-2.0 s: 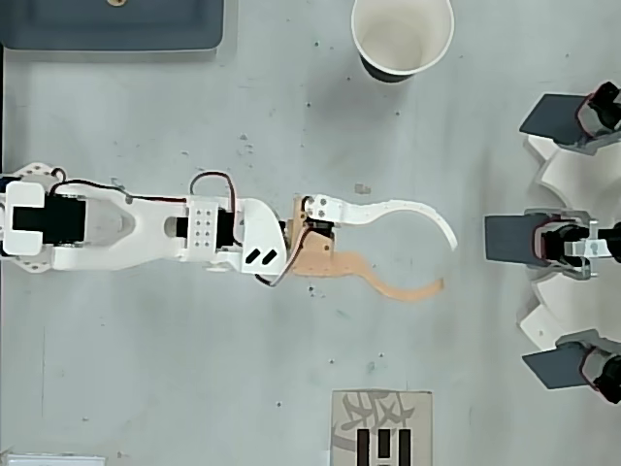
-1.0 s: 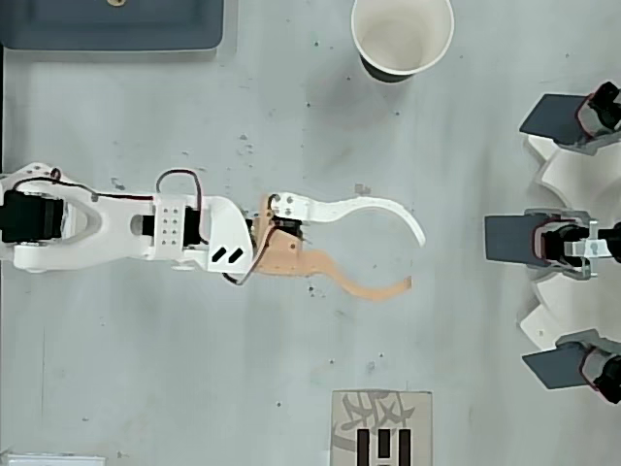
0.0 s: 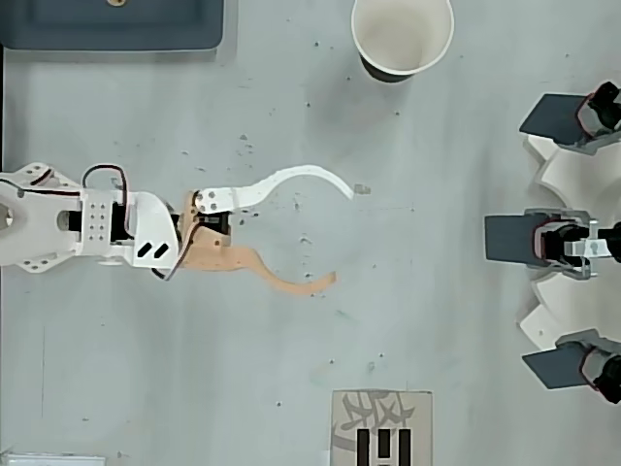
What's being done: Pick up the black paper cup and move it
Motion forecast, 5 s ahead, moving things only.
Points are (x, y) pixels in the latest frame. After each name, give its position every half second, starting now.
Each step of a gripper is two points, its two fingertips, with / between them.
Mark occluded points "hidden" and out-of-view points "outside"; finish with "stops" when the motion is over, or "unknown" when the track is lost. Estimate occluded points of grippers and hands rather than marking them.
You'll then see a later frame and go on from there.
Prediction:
gripper: (310, 242)/(311, 214) (292, 227)/(292, 172) (283, 203)/(276, 132) (291, 186)/(281, 117) (318, 156)/(302, 88) (348, 125)/(327, 58) (377, 92)/(352, 25) (405, 62)/outside (407, 52)/outside (415, 40)/outside (418, 40)/outside

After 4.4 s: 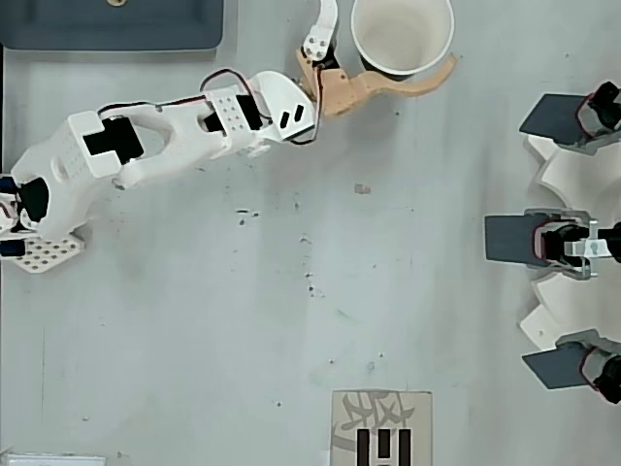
black paper cup with white interior: (401, 32) (402, 32) (404, 33) (409, 36) (408, 47) (400, 68) (385, 100) (368, 132) (352, 161) (342, 195) (340, 228)
gripper: (415, 41)/outside (417, 40)/outside (418, 40)/(404, 10) (417, 42)/(410, 28) (411, 45)/(406, 33) (409, 71)/(404, 58) (389, 109)/(385, 96) (372, 141)/(369, 127) (357, 170)/(355, 156) (345, 202)/(344, 188) (345, 234)/(345, 220)

